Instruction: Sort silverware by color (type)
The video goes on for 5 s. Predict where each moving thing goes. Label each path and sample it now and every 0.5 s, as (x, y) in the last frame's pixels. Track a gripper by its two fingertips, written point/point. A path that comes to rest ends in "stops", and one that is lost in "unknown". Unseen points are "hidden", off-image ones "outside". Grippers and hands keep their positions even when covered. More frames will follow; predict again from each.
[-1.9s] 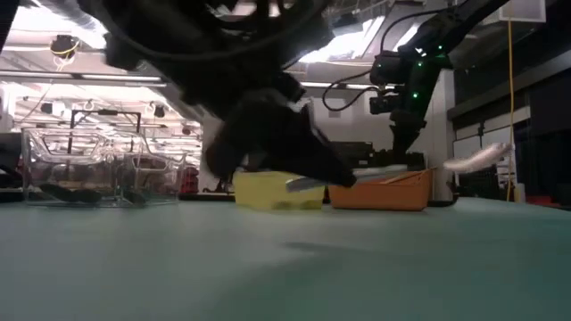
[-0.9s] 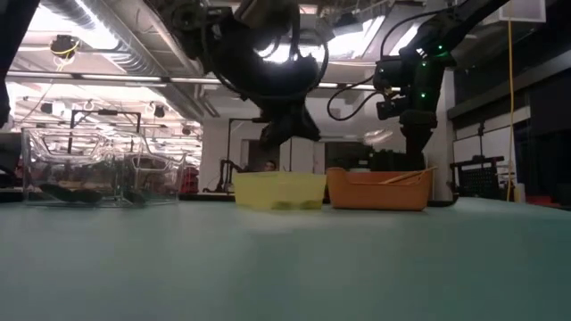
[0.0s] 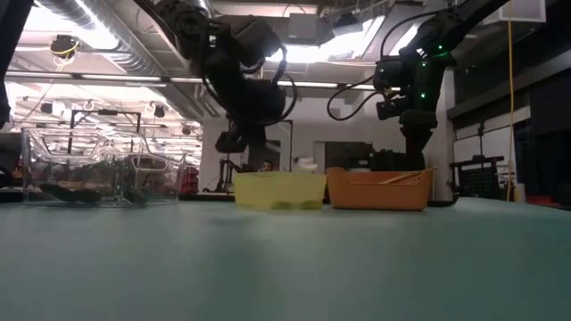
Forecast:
silver-gray fork: (280, 155) (273, 174) (274, 184) (279, 191) stops
robot's left gripper: (266, 141)/(265, 143) (258, 160)/(256, 162) (257, 166)/(255, 169) (257, 166)/(254, 169) (260, 166)/(257, 170) (282, 144)/(282, 145) (293, 41)/(293, 41) outside outside outside (159, 25)/(159, 24)
robot's right gripper: (409, 165)/(409, 165) (408, 165)/(408, 165) (408, 165)/(408, 165) (408, 165)/(408, 165) (408, 165)/(408, 165) (403, 147)/(402, 147) (389, 88)/(387, 91) outside outside outside outside

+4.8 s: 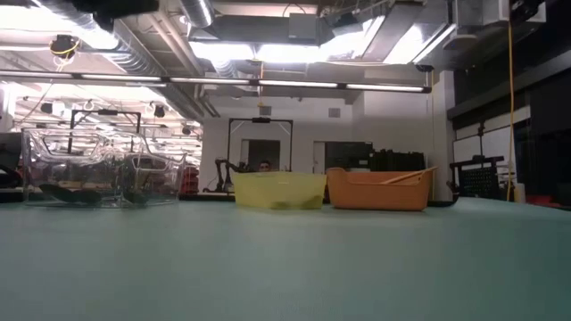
robot's left gripper: (161, 3)/(160, 2) (156, 46)/(156, 46) (156, 67)/(156, 66) (151, 44)/(151, 43) (153, 53)/(153, 53) (153, 57)/(153, 57) (153, 58)/(153, 58) (153, 65)/(153, 65) (152, 82)/(152, 82) (148, 86)/(148, 85) (148, 86)/(148, 85)
robot's right gripper: outside outside/(473, 9) outside/(474, 7) outside/(480, 1) outside (481, 16)/(469, 26) (458, 54)/(451, 62) (452, 70)/(445, 77) (447, 101)/(442, 106) stops

